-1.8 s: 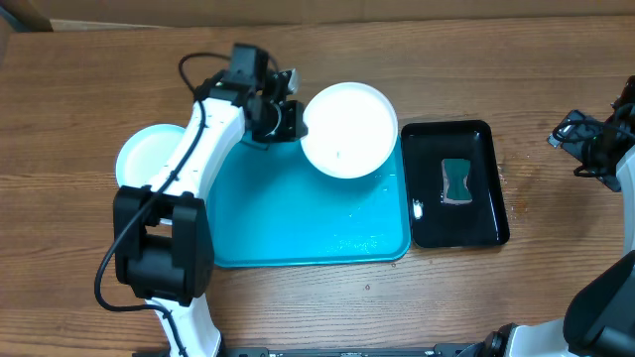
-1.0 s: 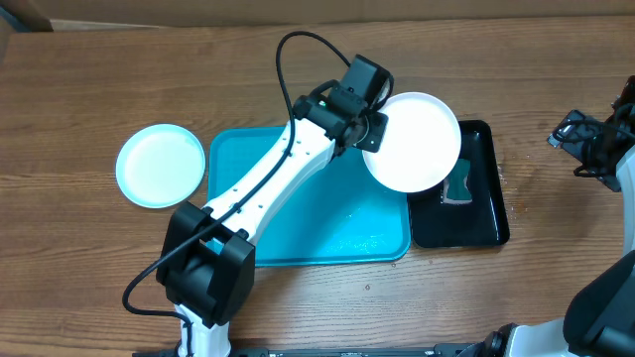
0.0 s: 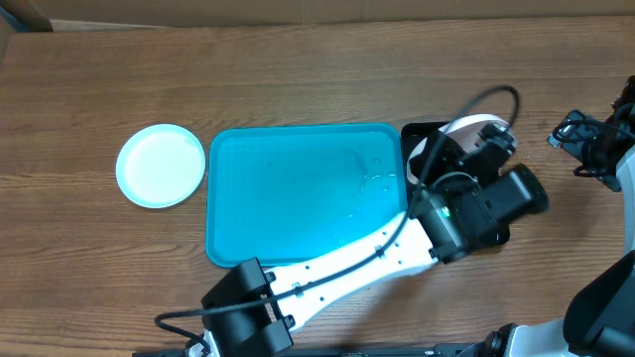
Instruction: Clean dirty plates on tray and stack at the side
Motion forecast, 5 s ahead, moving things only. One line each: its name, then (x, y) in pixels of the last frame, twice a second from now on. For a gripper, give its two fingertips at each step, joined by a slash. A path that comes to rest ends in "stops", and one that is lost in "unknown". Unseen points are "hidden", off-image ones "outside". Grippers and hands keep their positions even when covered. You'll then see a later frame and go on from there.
white plate: (459, 151) (459, 151) (447, 154) (379, 123) (214, 106) (136, 130) (156, 156) (159, 165) stops
robot's left gripper: (431, 133)/(431, 133) (435, 133)/(435, 133) (426, 149)/(427, 149) (345, 118)/(345, 118) (163, 128)/(163, 128) (87, 165)/(87, 165) (110, 185)/(123, 170) (165, 164)/(187, 142) (214, 159)/(226, 155) (199, 160)/(214, 156) (208, 150)/(209, 150)

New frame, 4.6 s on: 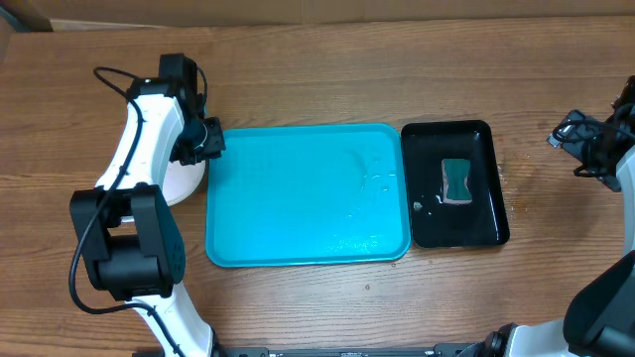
robot's left gripper: (201, 160)/(213, 157) (209, 149)/(209, 149) (206, 151)/(215, 149) (209, 159)/(215, 157) (208, 160)/(223, 156) (194, 131)/(224, 123) (198, 120)/(241, 105) stops
robot's right gripper: (559, 141)/(604, 171) (559, 141)/(605, 171) (559, 141)/(605, 171) (559, 141)/(605, 171) (559, 141)/(605, 171) (559, 141)/(605, 171) (559, 141)/(604, 171) (559, 141)/(605, 171) (559, 141)/(604, 171) (516, 105)/(575, 124) (566, 203)/outside

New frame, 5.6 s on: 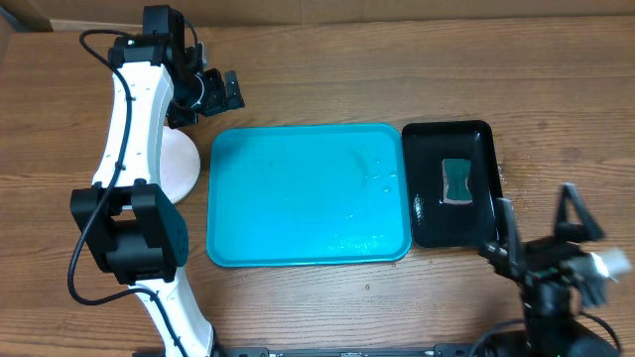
robot's left gripper: (200, 120)/(242, 105) (200, 120)/(242, 105) (200, 120)/(242, 105) (200, 120)/(242, 105) (184, 92)/(233, 77) (106, 111)/(183, 100) (118, 192)/(189, 181) (117, 179)/(187, 177) (148, 195)/(207, 193) (174, 214)/(223, 207) (174, 214)/(223, 207)
robot's right gripper: (502, 196)/(562, 185) (454, 204)/(503, 198) stops

